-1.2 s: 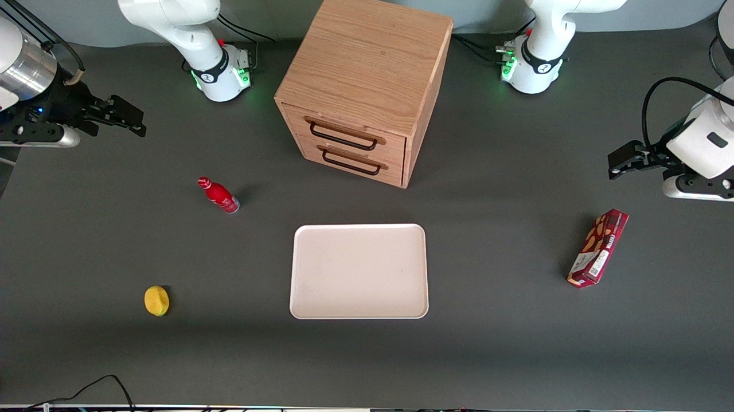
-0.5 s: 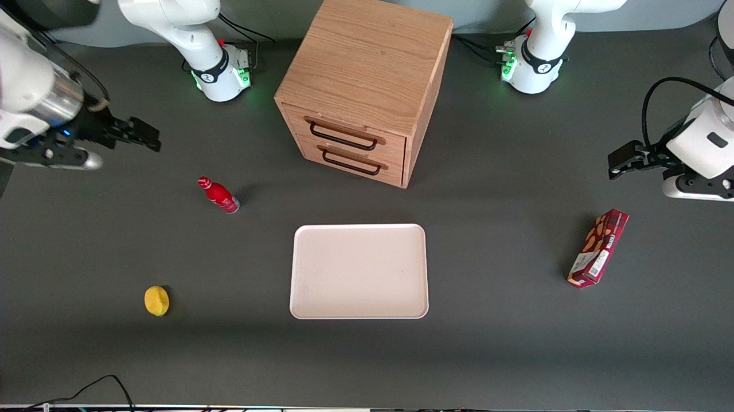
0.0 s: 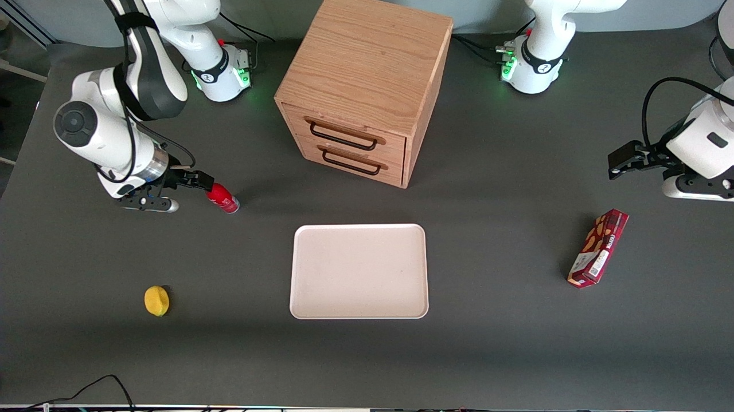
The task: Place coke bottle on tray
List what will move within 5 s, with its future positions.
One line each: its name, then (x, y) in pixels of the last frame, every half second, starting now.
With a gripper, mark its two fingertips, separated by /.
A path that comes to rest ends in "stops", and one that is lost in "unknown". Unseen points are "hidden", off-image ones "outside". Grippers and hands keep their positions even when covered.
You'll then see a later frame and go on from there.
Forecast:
red coke bottle: (219, 196) (219, 196) (217, 194) (208, 187) (199, 179) (197, 179) (240, 226) (282, 272) (298, 290) stops
gripper: (177, 186)/(210, 189) (190, 187)/(220, 190) (197, 187)/(219, 190) (205, 188)/(215, 189) (179, 178)/(191, 179) (173, 163)/(187, 164) (231, 219)/(244, 223) (267, 272)/(277, 277) (283, 282)/(293, 287) (279, 282)/(297, 293) (258, 264)/(290, 281)

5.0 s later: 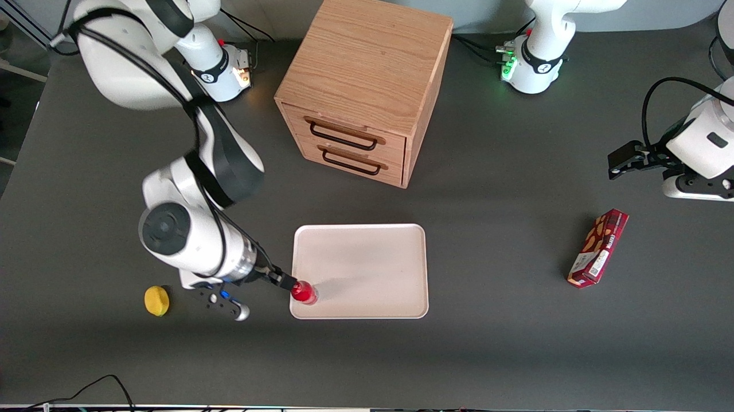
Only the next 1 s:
gripper: (257, 263)/(289, 280) (141, 150)/(188, 158) (76, 99)/(118, 104)

